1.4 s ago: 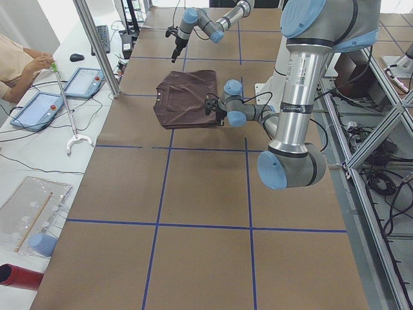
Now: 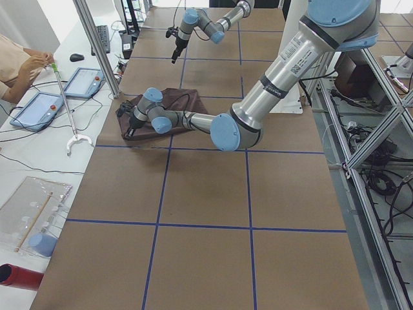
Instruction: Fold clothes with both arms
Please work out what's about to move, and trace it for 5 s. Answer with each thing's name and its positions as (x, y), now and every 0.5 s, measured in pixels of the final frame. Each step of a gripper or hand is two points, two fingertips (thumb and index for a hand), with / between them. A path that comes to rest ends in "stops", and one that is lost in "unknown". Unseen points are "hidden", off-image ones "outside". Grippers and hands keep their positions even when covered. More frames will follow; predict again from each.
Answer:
dark brown T-shirt: (163, 113) (162, 114) (161, 115) (160, 116) (160, 116) (160, 116) (160, 116) (161, 116) (162, 115) (175, 107) (194, 95)
robot's left gripper: (126, 138)/(126, 138) (124, 136)/(129, 128) (129, 133)/(136, 121) (131, 134)/(139, 122) (132, 135)/(140, 123) (132, 136)/(140, 124) (132, 136)/(140, 124) (132, 136)/(140, 124) (132, 136)/(140, 124) (134, 134)/(141, 122) (138, 131)/(145, 119)
robot's right gripper: (173, 63)/(178, 56) (174, 69)/(179, 63) (173, 83)/(178, 77) (174, 89)/(178, 84) (175, 91)/(178, 86) (175, 91)/(178, 86) (176, 90)/(177, 89) (177, 89)/(177, 89) (177, 89)/(177, 88) (195, 84)/(195, 84) (216, 75)/(216, 75)

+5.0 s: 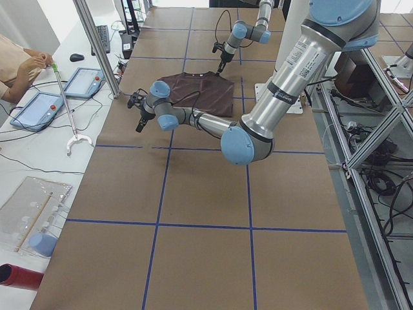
human hand on the left: (42, 59)/(46, 63) (43, 59)/(47, 64) (44, 59)/(48, 64) (44, 59)/(48, 64) (44, 60)/(48, 64) (43, 60)/(47, 65) (40, 59)/(44, 64) (36, 57)/(41, 62) (31, 55)/(36, 60) (26, 53)/(31, 58) (24, 52)/(28, 57)
human hand on the right: (48, 57)/(52, 63) (48, 57)/(52, 63) (48, 57)/(52, 63) (48, 57)/(52, 63) (48, 57)/(52, 63) (48, 57)/(52, 63) (45, 56)/(48, 62) (40, 55)/(43, 61) (36, 54)/(39, 61) (31, 53)/(34, 61) (29, 53)/(31, 60)
robot's left gripper: (138, 131)/(145, 119) (140, 129)/(147, 117) (157, 127)/(163, 114) (197, 119)/(199, 104) (224, 114)/(222, 105) (231, 116)/(228, 107) stops
robot's right gripper: (216, 75)/(216, 75) (220, 76)/(221, 73) (224, 66)/(225, 61) (226, 58)/(227, 54) stops

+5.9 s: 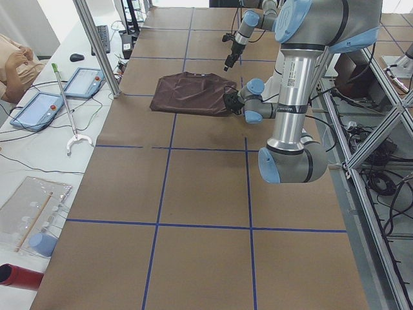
dark brown T-shirt: (193, 94) (193, 94) (193, 94) (193, 94) (193, 94) (193, 94) (194, 94) (197, 91) (201, 91) (204, 93) (207, 95)
robot's left gripper: (230, 109)/(229, 109) (230, 106)/(230, 106) (230, 106)/(229, 105) (229, 106)/(229, 106) (230, 106)/(229, 105) (229, 106)/(229, 106) (229, 106)/(229, 106) (232, 99)/(232, 98) (242, 78)/(242, 77) (238, 77)/(238, 77) (215, 85)/(215, 84)
robot's right gripper: (225, 69)/(230, 66) (227, 79)/(232, 75) (228, 82)/(232, 77) (228, 83)/(232, 78) (228, 84)/(233, 79) (229, 84)/(232, 80) (230, 82)/(230, 82) (229, 78)/(229, 77) (236, 57)/(236, 57) (234, 58)/(234, 58) (218, 66)/(218, 66)

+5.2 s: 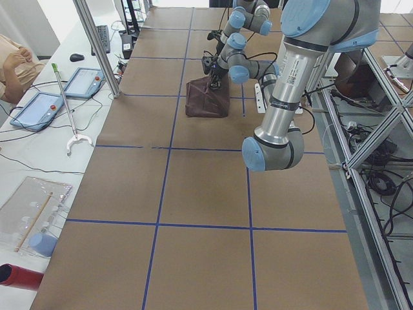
robot's left gripper: (211, 86)/(211, 86) (197, 96)/(197, 95) (191, 104)/(191, 104) (190, 108)/(190, 108) (189, 109)/(189, 100) (189, 109)/(190, 96) (189, 109)/(190, 96) (189, 110)/(190, 97) (192, 110)/(193, 97) (199, 112)/(200, 100) (192, 117)/(193, 106)
robot's right gripper: (213, 68)/(213, 67) (204, 72)/(205, 72) (197, 79)/(197, 79) (196, 79)/(196, 78) (193, 80)/(197, 76) (199, 85)/(204, 78) (201, 89)/(204, 80) (183, 85)/(187, 76) (168, 72)/(174, 64) (170, 67)/(175, 60) (170, 67)/(176, 59)

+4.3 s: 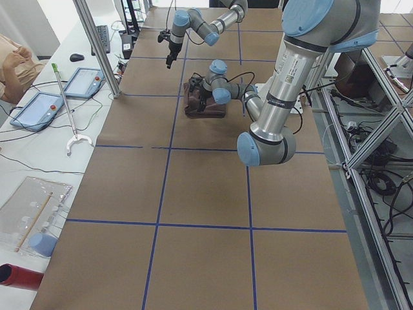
robot's left gripper: (198, 111)/(199, 99) (197, 114)/(198, 103) (183, 122)/(183, 112) (168, 124)/(171, 114) (179, 115)/(181, 104) (186, 119)/(188, 108) (181, 128)/(184, 118) (175, 130)/(179, 120) (180, 118)/(185, 106) (190, 117)/(196, 105) (179, 144)/(191, 133)
robot's right gripper: (169, 68)/(174, 61) (170, 67)/(175, 59) (170, 67)/(176, 60) (171, 67)/(176, 60) (171, 67)/(176, 60) (171, 67)/(176, 60) (171, 67)/(176, 60) (173, 67)/(178, 59) (178, 59)/(181, 51) (191, 35)/(190, 28) (206, 11)/(204, 5)

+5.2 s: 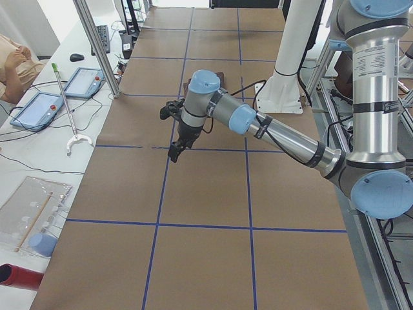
robot's left gripper: (175, 157)/(188, 145) (179, 212)/(191, 192) (194, 230)/(202, 207) (192, 226)/(200, 204) (198, 234)/(204, 210) (201, 233)/(206, 209) (198, 230)/(204, 207) (196, 230)/(202, 207) (196, 229)/(202, 206) (197, 230)/(203, 207) (199, 232)/(204, 209)
robot's right gripper: (211, 9)/(210, 4) (221, 9)/(221, 3) stops

